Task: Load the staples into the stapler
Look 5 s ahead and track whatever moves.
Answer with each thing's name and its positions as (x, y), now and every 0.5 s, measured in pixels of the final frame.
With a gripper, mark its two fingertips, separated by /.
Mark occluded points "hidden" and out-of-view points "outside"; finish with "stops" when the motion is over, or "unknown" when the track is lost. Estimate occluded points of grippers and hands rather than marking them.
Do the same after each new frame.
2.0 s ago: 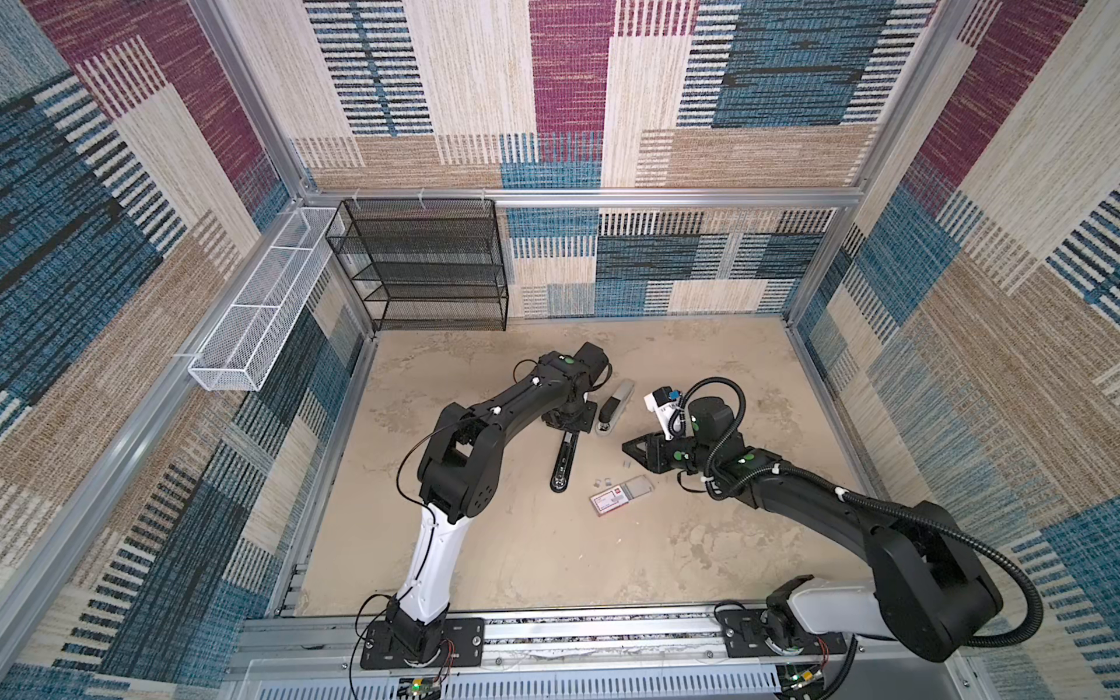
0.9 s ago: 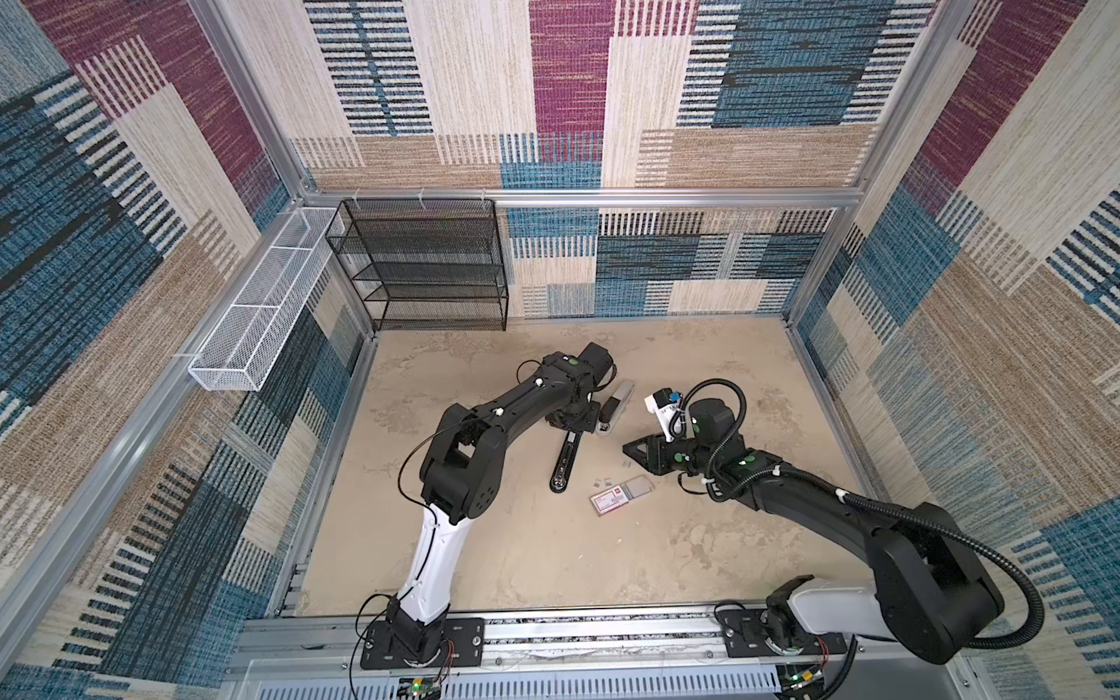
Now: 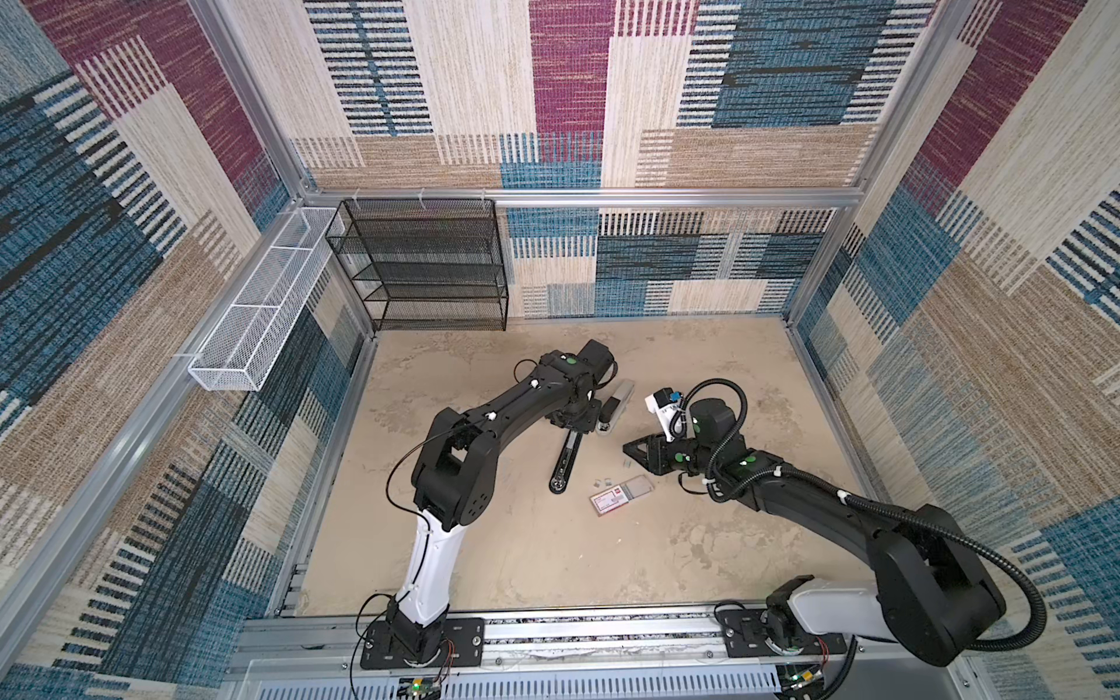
black stapler: (572, 437) (572, 437) (572, 437) (572, 437) (572, 439) (571, 441) (566, 440) (549, 442) (527, 451) stops
robot's left gripper: (566, 422)/(582, 427) (562, 419)/(577, 423) (561, 433)/(574, 436) (557, 446)/(569, 450) (549, 468)/(561, 473) (549, 461)/(564, 466) (562, 450)/(575, 454) (534, 450)/(540, 453) (512, 460)/(524, 464) (510, 433)/(529, 435) (524, 423)/(540, 425)
robot's right gripper: (623, 449)/(630, 447) (623, 448)/(630, 447) (623, 449)/(629, 447) (623, 448)/(630, 447) (624, 450)/(631, 448) (623, 449)/(630, 447) (623, 448)/(631, 446) (618, 443)/(626, 442) (605, 433)/(616, 431) (581, 398)/(594, 398) (567, 383)/(580, 385)

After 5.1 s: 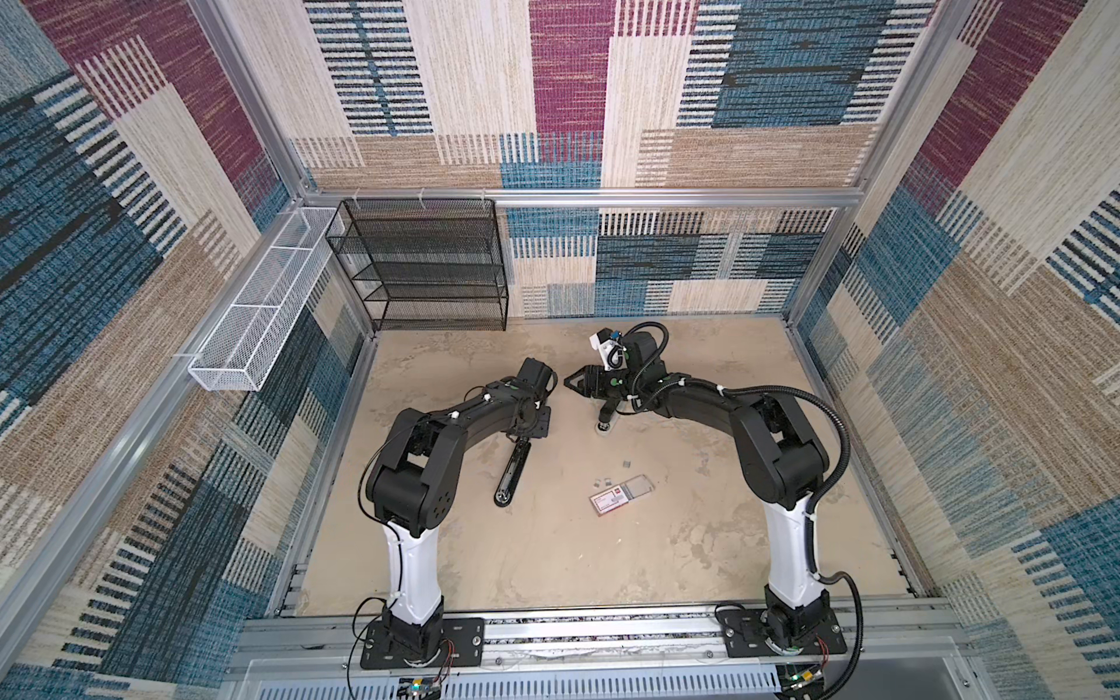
black stapler: (521, 452) (531, 454) (536, 454) (540, 453) (544, 450) stops
robot's left gripper: (525, 426)/(537, 428) (533, 430)/(543, 432) (541, 425)/(550, 428) (546, 422)/(556, 425) (536, 426)/(550, 429) (516, 478)/(533, 481) (512, 488)/(531, 490) (520, 485)/(530, 486) stops
robot's right gripper: (565, 381)/(578, 383) (559, 385)/(569, 389) (554, 388)/(563, 394) (557, 387)/(559, 389) (567, 383)/(570, 386) (569, 380)/(572, 384) (569, 379)/(572, 382) (569, 379)/(572, 383) (567, 380)/(570, 383) (557, 379)/(562, 378) (547, 389)/(554, 385)

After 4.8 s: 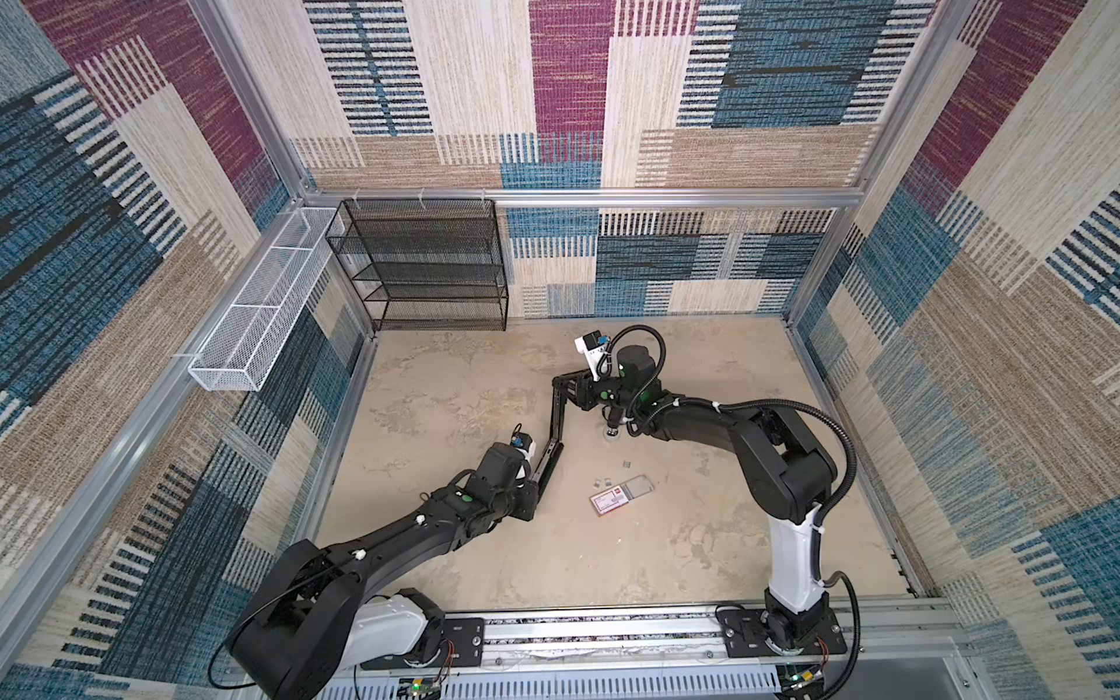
robot's left gripper: (528, 487)/(533, 488) (527, 488)/(533, 489) (528, 482)/(534, 484) (529, 477)/(535, 479) (530, 472)/(536, 473) (531, 470)/(536, 471) (531, 468)/(537, 470) (530, 465)/(536, 466) (536, 445)/(542, 447) (544, 439)/(555, 442) (535, 436)/(553, 440)
robot's right gripper: (553, 383)/(558, 380) (543, 401)/(550, 395) (541, 409)/(548, 401) (541, 417)/(549, 408) (538, 424)/(547, 413) (536, 430)/(546, 419) (531, 442)/(544, 427) (524, 452)/(538, 434) (572, 460)/(588, 446) (596, 455)/(614, 444) (598, 454)/(616, 443)

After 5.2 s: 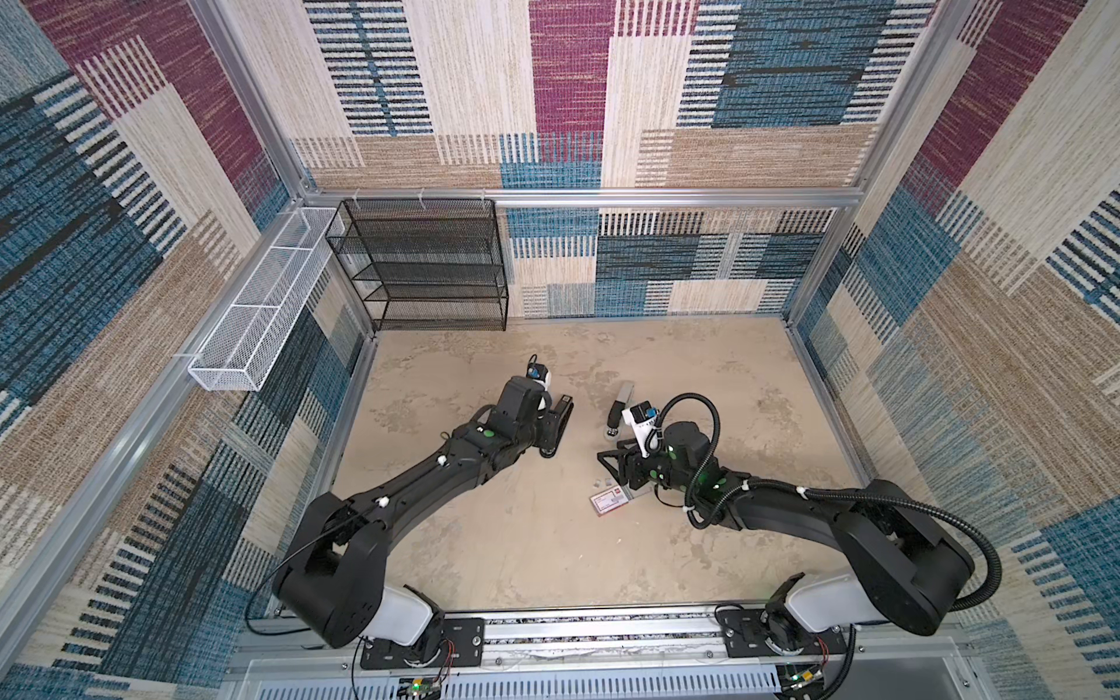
robot's left gripper: (538, 416)/(557, 420) (549, 428)/(562, 432) (555, 426)/(561, 428) (553, 423)/(562, 426) (549, 425)/(559, 428) (516, 415)/(558, 423) (449, 429)/(496, 426) (397, 451)/(443, 443) (414, 426)/(457, 420) stops
robot's right gripper: (599, 455)/(617, 445) (603, 459)/(622, 449) (604, 458)/(622, 449) (603, 455)/(622, 446) (604, 454)/(622, 445) (613, 427)/(647, 415) (685, 396)/(730, 400) (746, 413)/(793, 431) (735, 409)/(781, 416) stops

